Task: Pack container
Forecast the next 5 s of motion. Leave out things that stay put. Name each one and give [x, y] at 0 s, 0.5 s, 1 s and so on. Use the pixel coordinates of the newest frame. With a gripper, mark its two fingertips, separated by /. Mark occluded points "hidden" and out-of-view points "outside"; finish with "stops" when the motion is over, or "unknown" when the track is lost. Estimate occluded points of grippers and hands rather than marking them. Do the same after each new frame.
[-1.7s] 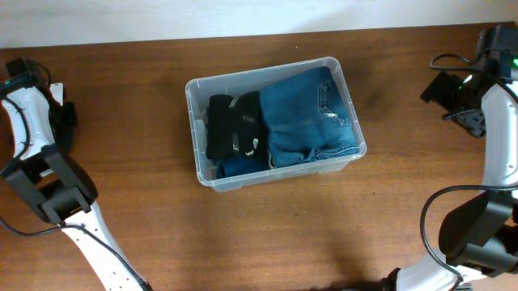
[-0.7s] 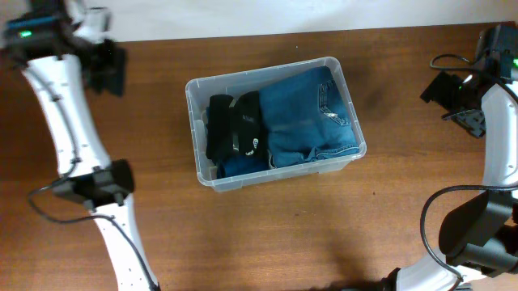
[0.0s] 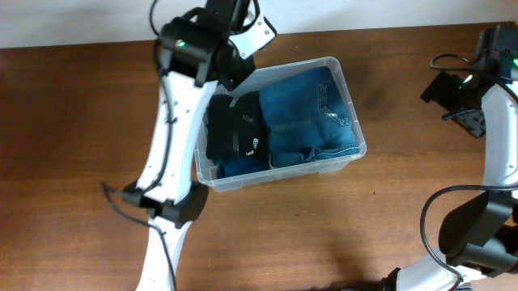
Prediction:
dark rolled garment with tape band: [227, 69] [231, 88] [234, 107] [239, 124] [244, 139] stops
robot's left gripper: [232, 59]/[235, 61] [218, 76]/[220, 79] [231, 118]/[232, 121] [236, 117]/[243, 134] [238, 103]/[247, 128] [248, 110]/[257, 129] [224, 132]/[233, 146] [218, 133]/[229, 146] [203, 65]/[234, 97] [210, 56]/[248, 83] [112, 40]/[175, 68]

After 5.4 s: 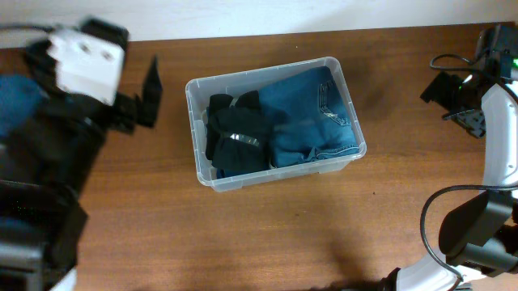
robot's left gripper: [80, 31]/[153, 57] [112, 129]/[170, 141] [129, 175]/[177, 182] [130, 185]/[175, 190] stops
robot's right gripper: [428, 101]/[463, 126] [428, 101]/[463, 126] [428, 101]/[463, 126] [428, 101]/[463, 126] [428, 101]/[463, 126] [428, 101]/[463, 126] [411, 83]/[455, 105] [405, 87]/[459, 94] [378, 156]/[424, 155] [365, 169]/[407, 168] [364, 173]/[405, 173]

